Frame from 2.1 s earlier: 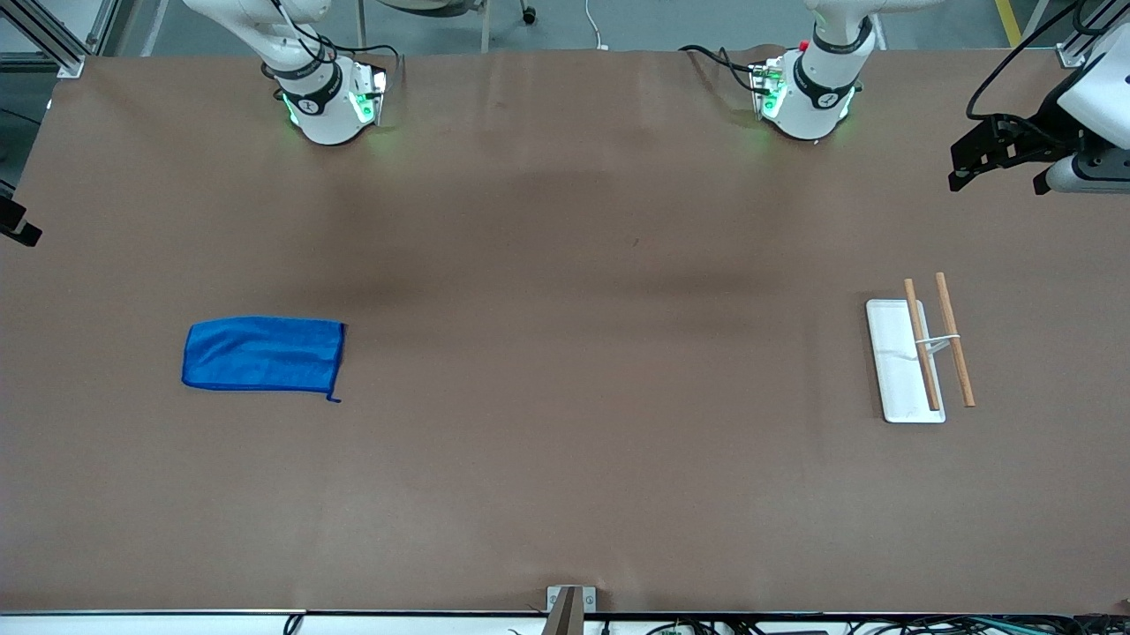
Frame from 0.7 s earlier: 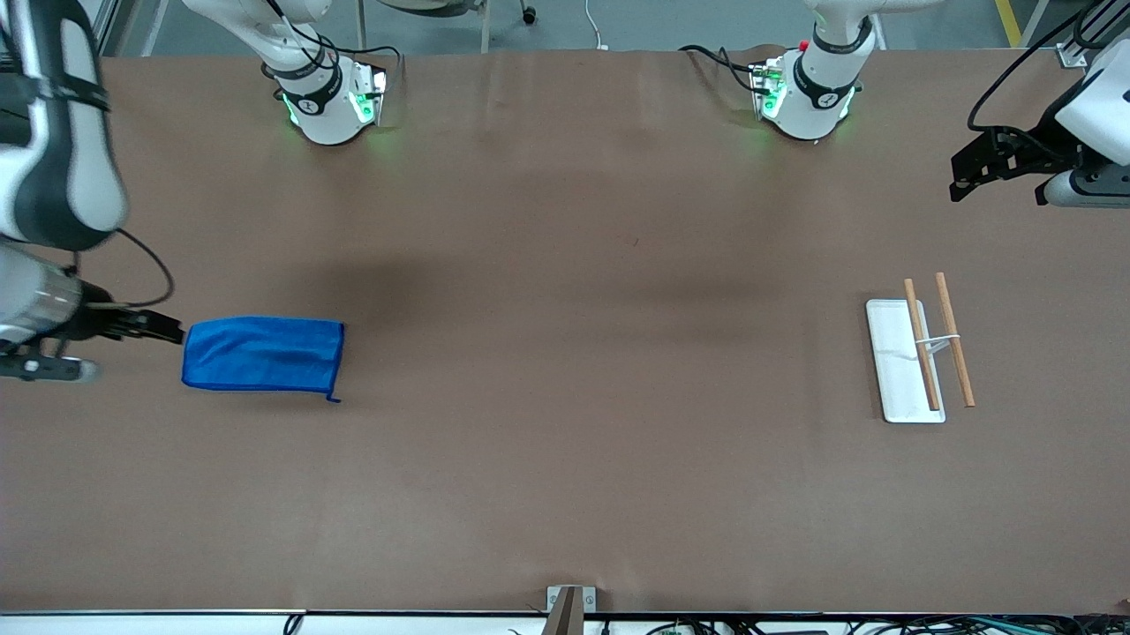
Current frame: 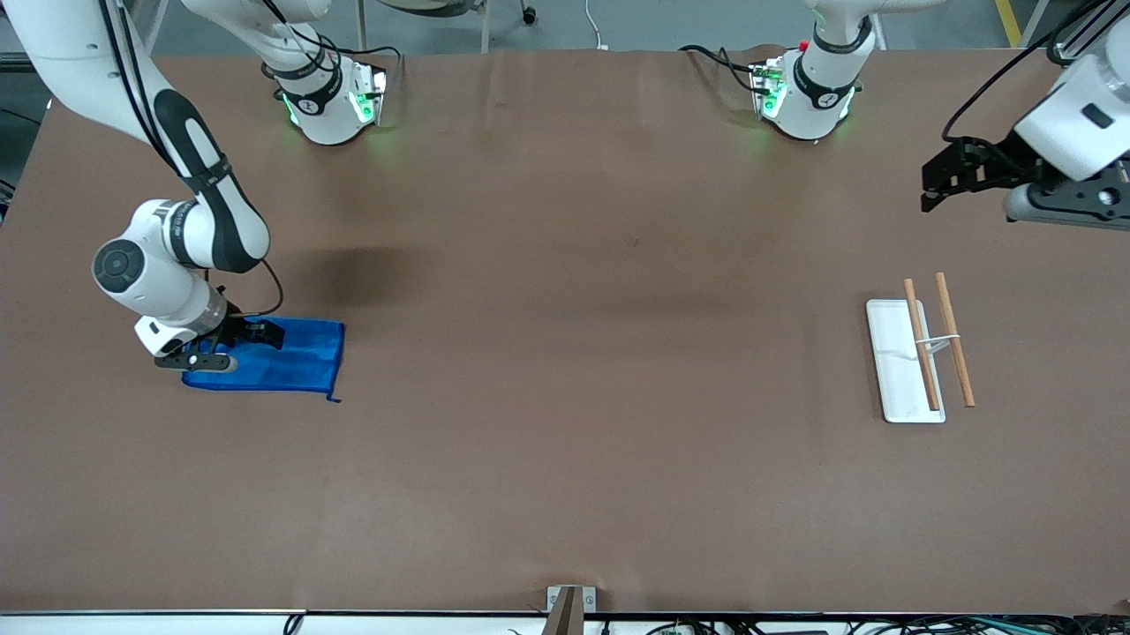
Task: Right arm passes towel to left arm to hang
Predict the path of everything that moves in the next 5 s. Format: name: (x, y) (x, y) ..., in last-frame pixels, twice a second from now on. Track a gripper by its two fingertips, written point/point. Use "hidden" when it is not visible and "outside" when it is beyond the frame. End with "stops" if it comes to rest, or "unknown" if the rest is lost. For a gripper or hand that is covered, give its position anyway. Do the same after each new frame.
blue towel: (263, 355) (263, 355) (268, 356) (276, 355) (310, 350) (421, 329) (525, 300) (592, 272) (611, 259) stops
robot's left gripper: (927, 206)/(1005, 215) (920, 199)/(995, 208) (948, 205)/(1021, 212) (936, 223)/(1005, 231) (854, 261)/(897, 275) (776, 285)/(788, 309) (702, 305)/(687, 323) (653, 313)/(636, 322) (653, 294)/(633, 302) (662, 283)/(640, 291) (664, 280)/(642, 288)
robot's right gripper: (231, 342)/(275, 344) (243, 340)/(282, 341) (263, 342)/(270, 342) (249, 339)/(251, 339) (297, 330)/(299, 329) (418, 307)/(420, 306) (532, 270)/(534, 269) (606, 239)/(608, 238) (618, 233)/(619, 232) stops

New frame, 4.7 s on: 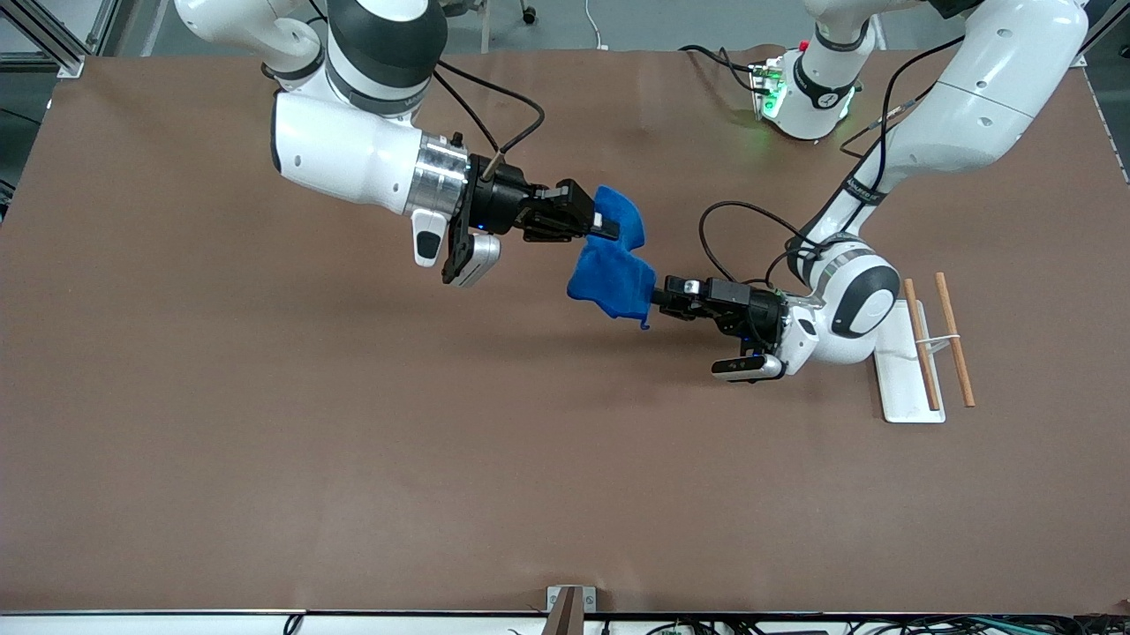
blue towel: (611, 259) (613, 259) (617, 261) (629, 264) (698, 331) (779, 364) (852, 362) (917, 359) (930, 354) (943, 349) (953, 345)
robot's left gripper: (666, 283)/(643, 291) (662, 279)/(641, 287) (660, 283)/(648, 287) (660, 286)/(659, 287) (721, 301)/(720, 301) (826, 326)/(825, 325) (912, 338)/(913, 338) (972, 334)/(973, 333) (1025, 327)/(1026, 327) (1038, 324)/(1040, 324) (1050, 334)/(1052, 334)
robot's right gripper: (618, 233)/(620, 232) (618, 233)/(620, 232) (618, 233)/(620, 232) (618, 233)/(620, 232) (607, 241)/(620, 233) (444, 300)/(487, 290) (222, 296)/(277, 303) (78, 267)/(135, 284) (5, 230)/(69, 244) stops

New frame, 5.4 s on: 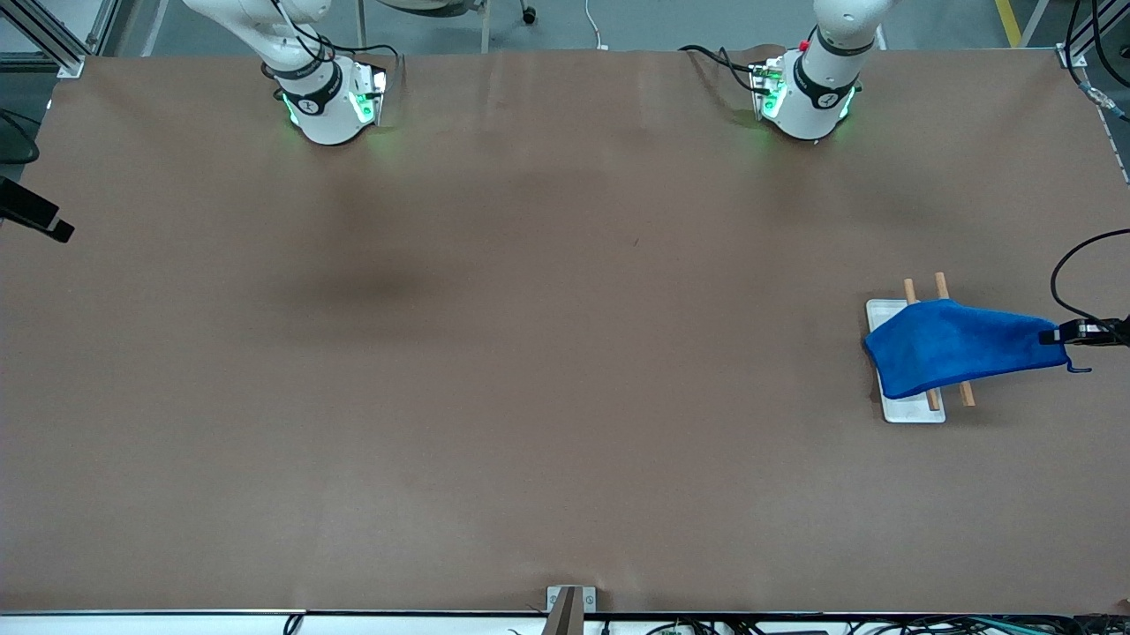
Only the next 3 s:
blue towel: (952, 344) (921, 346) stops
robot's left gripper: (1042, 339)/(1043, 339) (1028, 344)/(1045, 346) (1040, 343)/(1081, 347) (1014, 331)/(1062, 321) (985, 305)/(1040, 295) (974, 277)/(1047, 276) (950, 212)/(1029, 213)
robot's right gripper: (1, 222)/(69, 236) outside/(47, 230) outside/(49, 230) outside/(50, 230) outside/(51, 230) outside/(51, 230) outside/(63, 229)

